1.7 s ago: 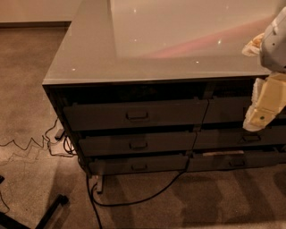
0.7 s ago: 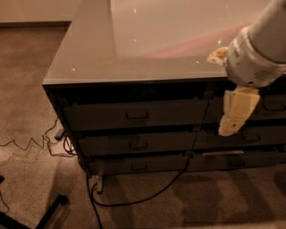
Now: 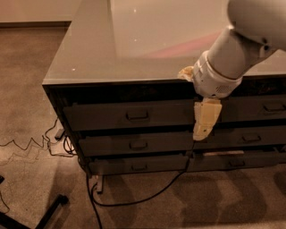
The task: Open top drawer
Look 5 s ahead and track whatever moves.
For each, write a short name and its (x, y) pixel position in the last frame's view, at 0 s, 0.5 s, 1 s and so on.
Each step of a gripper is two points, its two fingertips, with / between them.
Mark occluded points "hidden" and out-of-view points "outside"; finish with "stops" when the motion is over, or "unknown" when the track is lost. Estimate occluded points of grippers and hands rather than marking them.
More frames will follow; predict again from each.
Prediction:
robot gripper: (179, 76)/(197, 139) (179, 78)/(197, 141) (177, 84)/(191, 143) (173, 91)/(183, 144) (166, 93)/(176, 143) (162, 95)/(171, 143) (164, 99)/(171, 144) (167, 95)/(170, 140) (168, 95)/(170, 138) (168, 98)/(167, 139) (168, 98)/(166, 138)

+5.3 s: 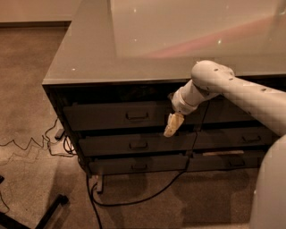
gray top drawer: (136, 114) (136, 114) (136, 114) (136, 117) (137, 121) (137, 123) (137, 122) stops
green chip bag: (137, 93) (137, 93) (137, 93) (137, 97) (137, 103) (137, 106) (137, 105) (137, 103) stops
robot gripper: (168, 97)/(166, 136) (167, 97)/(165, 135) (164, 98)/(163, 133) (165, 105)/(165, 129) (165, 117)/(166, 124) (165, 120)/(167, 128) (165, 119)/(167, 127) (165, 109)/(167, 131) (168, 100)/(172, 142) (172, 106)/(175, 148) (175, 113)/(177, 154)

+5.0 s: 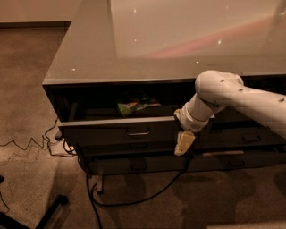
gray top drawer: (137, 120) (138, 128) (139, 138) (138, 136) (138, 134) (138, 133) (138, 132) (138, 132) (138, 132) (138, 134) (139, 138)
green chip bag: (137, 102) (137, 112) (138, 123) (137, 120) (137, 118) (137, 117) (137, 116) (137, 116) (137, 116) (137, 118) (138, 123)
robot gripper: (175, 113)/(177, 154) (179, 126)/(180, 154) (181, 145)/(184, 156) (180, 140)/(182, 150) (180, 133)/(184, 156) (180, 125)/(189, 168) (180, 122)/(189, 171) (177, 124)/(188, 174) (168, 129)/(182, 181) (164, 135)/(178, 182) (168, 142)/(176, 173)

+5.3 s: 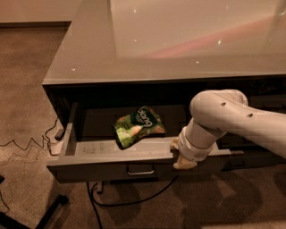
gray top drawer: (139, 141) (139, 145) (139, 146) stops
green chip bag: (138, 127) (139, 132) (139, 132) stops
robot gripper: (171, 147)/(175, 166) (172, 154)/(176, 169) (172, 155)/(177, 170) (172, 155)/(177, 170) (172, 156)/(180, 178) (172, 141)/(186, 189) (171, 136)/(184, 185) (170, 135)/(179, 173) (168, 134)/(173, 161) (166, 140)/(168, 150) (164, 141)/(165, 145)

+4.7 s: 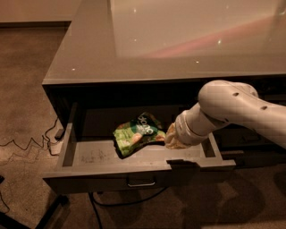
gray top drawer: (139, 148) (139, 148) (139, 148) (139, 148) (139, 148) (139, 148) (139, 148) (140, 153) (140, 156) (140, 159) (141, 163)
green chip bag: (139, 134) (139, 134) (139, 134) (139, 134) (139, 134) (139, 134) (139, 135) (139, 140) (139, 144) (139, 148) (140, 153)
robot gripper: (166, 142)/(167, 146) (163, 141)/(165, 145) (163, 142)/(164, 146) (164, 144)/(165, 148) (166, 148)/(168, 152) (166, 149)/(168, 153) (168, 155)/(170, 160) (170, 162)/(172, 167) (171, 165)/(173, 170) (171, 168)/(174, 172) (171, 160)/(178, 181)

